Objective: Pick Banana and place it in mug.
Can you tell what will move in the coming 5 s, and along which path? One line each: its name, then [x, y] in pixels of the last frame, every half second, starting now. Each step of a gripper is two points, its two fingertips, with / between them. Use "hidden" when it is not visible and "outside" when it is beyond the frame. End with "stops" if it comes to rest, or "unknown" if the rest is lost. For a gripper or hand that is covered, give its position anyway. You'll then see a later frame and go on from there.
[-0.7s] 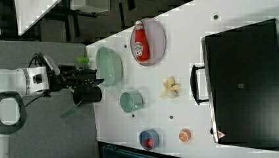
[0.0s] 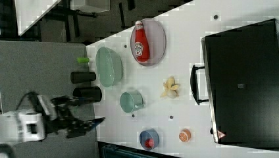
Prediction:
yellow peeled toy banana: [170, 88] [171, 88] [171, 88] [170, 87] [167, 86] [164, 84] [145, 84] [122, 89] [112, 102] [113, 104] [118, 101]
black robot gripper: [93, 100]/[105, 118] [123, 97]/[132, 108] [153, 94]/[159, 98] [166, 93]/[170, 94] [167, 93]/[170, 94] [168, 93]/[171, 94] [152, 94]/[155, 95] [130, 100]/[133, 100] [118, 112]/[120, 113] [117, 113]/[119, 114] [122, 109]/[124, 110]

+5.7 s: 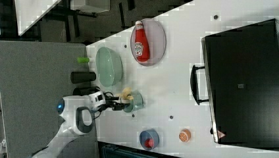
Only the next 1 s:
yellow peeled toy banana: [126, 96] [128, 100] [130, 103]
black robot gripper: [128, 104]/[130, 105] [94, 102]/[103, 110] [68, 101]/[82, 114]

